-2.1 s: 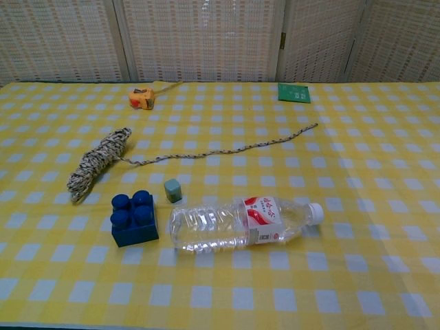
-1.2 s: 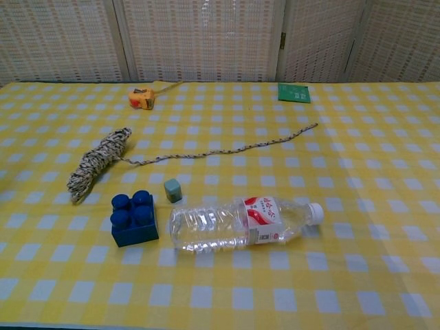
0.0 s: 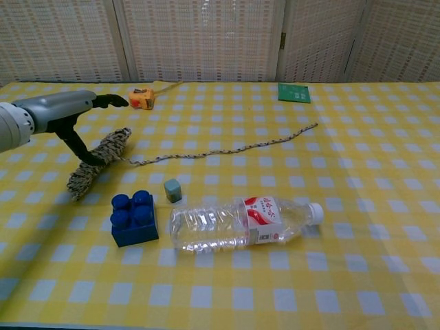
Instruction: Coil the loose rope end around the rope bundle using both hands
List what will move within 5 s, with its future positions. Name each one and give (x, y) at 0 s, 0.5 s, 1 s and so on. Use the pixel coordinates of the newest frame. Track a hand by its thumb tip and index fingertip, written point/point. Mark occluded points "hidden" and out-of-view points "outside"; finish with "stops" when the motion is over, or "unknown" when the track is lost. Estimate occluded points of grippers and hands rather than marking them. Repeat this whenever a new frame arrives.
speckled rope bundle: (102, 161) (100, 160) (98, 158) (99, 156) (102, 149) (113, 136) (126, 120) (121, 119) (114, 120) (114, 123) (112, 125)
left robot hand: (104, 164)/(127, 105) (99, 176)/(115, 129) (89, 173)/(95, 145) (89, 168)/(92, 146) (93, 159)/(94, 137) (105, 147)/(105, 124) (116, 133)/(117, 107) (110, 133)/(112, 106) (104, 135)/(106, 107) (104, 137)/(106, 109) (103, 139)/(105, 111)
right robot hand: outside outside outside outside outside outside (403, 106)/(372, 85) (305, 114)/(285, 101) (284, 131)/(269, 121) (278, 139)/(267, 130) (275, 141)/(270, 136)

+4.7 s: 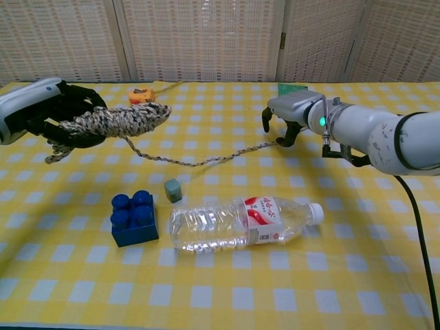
speckled rope bundle: (114, 124) (111, 125) (109, 124) (108, 124) (107, 124) (107, 121) (109, 108) (152, 96) (192, 123) (193, 117) (160, 68)
left robot hand: (104, 138)/(106, 110) (102, 140)/(104, 112) (99, 139)/(101, 111) (98, 140)/(100, 112) (96, 139)/(99, 112) (96, 137)/(98, 109) (99, 123)/(100, 96) (139, 113)/(143, 80) (177, 136)/(184, 105) (186, 131)/(181, 103) (158, 80)/(147, 66)
right robot hand: (277, 140)/(267, 131) (274, 142)/(272, 139) (273, 146)/(270, 142) (274, 147)/(272, 142) (274, 147)/(273, 143) (274, 145)/(273, 141) (272, 133)/(272, 129) (252, 112)/(253, 106) (213, 41)/(218, 35) (194, 11)/(199, 6) (231, 57)/(233, 51)

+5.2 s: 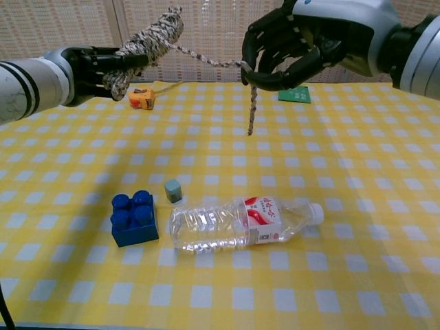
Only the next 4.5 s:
speckled rope bundle: (147, 48) (126, 17) (149, 15) (192, 55) (183, 102) (167, 108) (158, 90) (139, 43) (120, 14) (107, 7)
left robot hand: (147, 60)/(134, 52) (131, 16)/(124, 14) (164, 6)/(158, 7) (181, 72)/(168, 47) (170, 118)/(175, 87) (160, 121)/(159, 93) (157, 103)/(146, 78) (138, 55)/(122, 39) (117, 23)/(101, 11) (105, 14)/(91, 4)
right robot hand: (245, 76)/(246, 69) (272, 89)/(274, 82) (244, 69)/(247, 63) (223, 36)/(224, 30) (208, 35)/(212, 28) (198, 45)/(202, 39) (180, 71)/(182, 65) (207, 80)/(192, 64) (268, 72)/(236, 27) outside

